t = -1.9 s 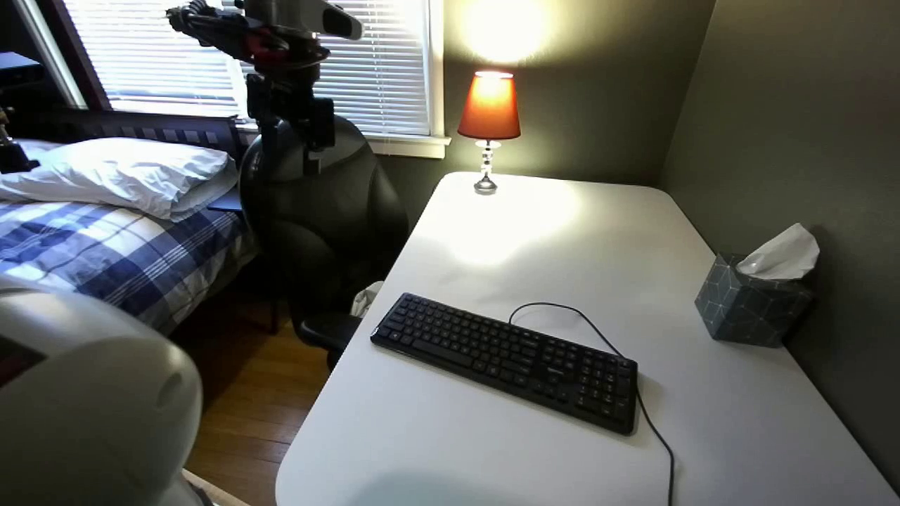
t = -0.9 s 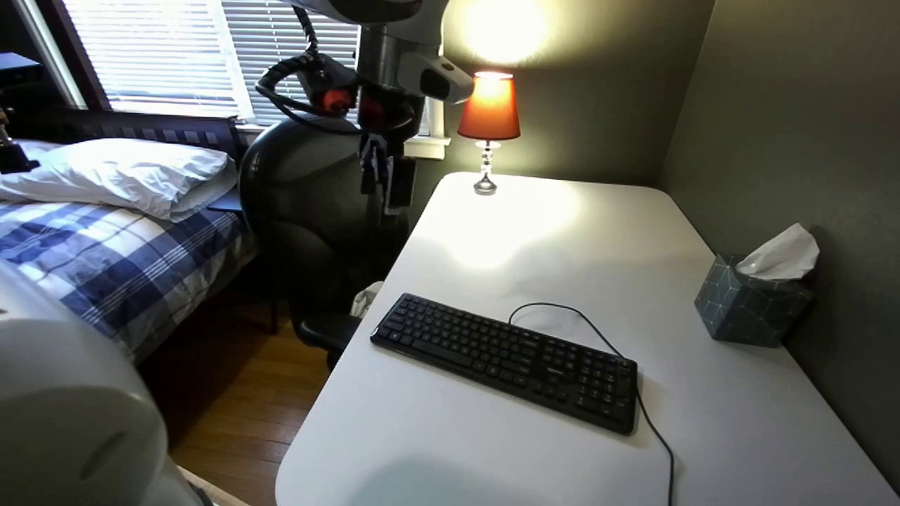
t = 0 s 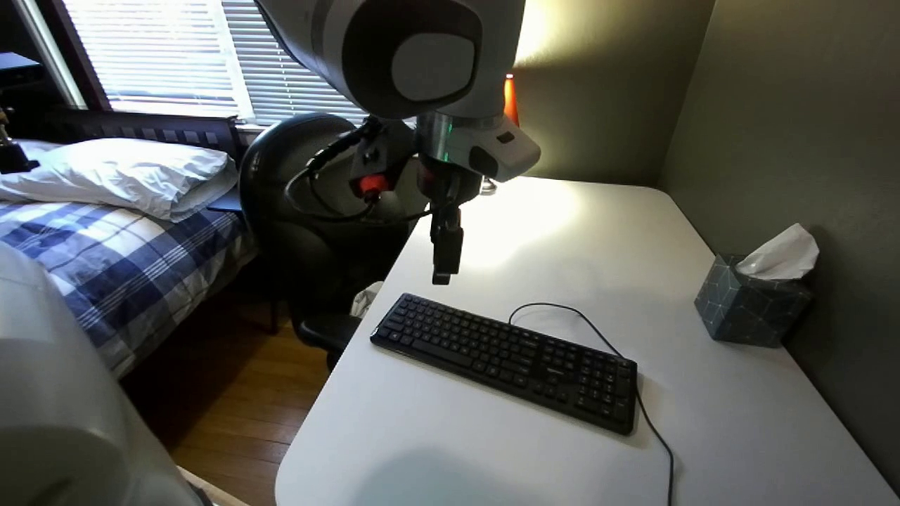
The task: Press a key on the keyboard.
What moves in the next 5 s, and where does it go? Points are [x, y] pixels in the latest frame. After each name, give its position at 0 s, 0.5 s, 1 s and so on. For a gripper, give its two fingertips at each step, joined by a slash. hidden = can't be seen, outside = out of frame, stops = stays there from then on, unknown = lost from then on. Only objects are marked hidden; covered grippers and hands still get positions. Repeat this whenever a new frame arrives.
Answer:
gripper: [441, 282]/[437, 239] [453, 290]/[452, 245] [461, 312]/[465, 266] [481, 344]/[488, 309] [494, 343]/[496, 335] [499, 356]/[499, 355] [502, 366]/[503, 366] [507, 367]/[507, 367] [506, 368]/[506, 367] [508, 374]/[508, 373] [511, 375]/[511, 375]

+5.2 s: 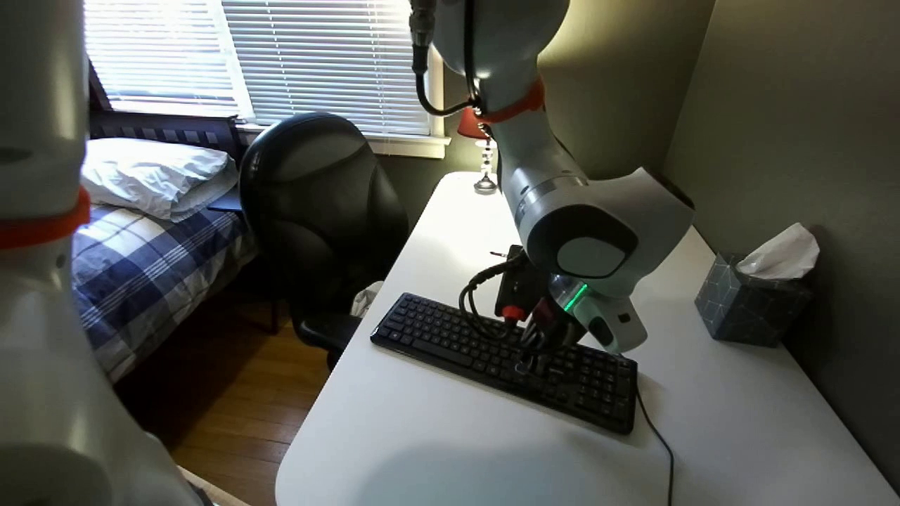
gripper: [512, 376]/[512, 376] [516, 377]/[516, 377] [515, 377]/[515, 376] [515, 378]/[515, 377] [515, 378]/[515, 377] [515, 378]/[515, 377] [516, 375]/[517, 374] [520, 367]/[520, 359] [521, 371]/[523, 338] [531, 367]/[532, 322] [534, 361]/[530, 316]

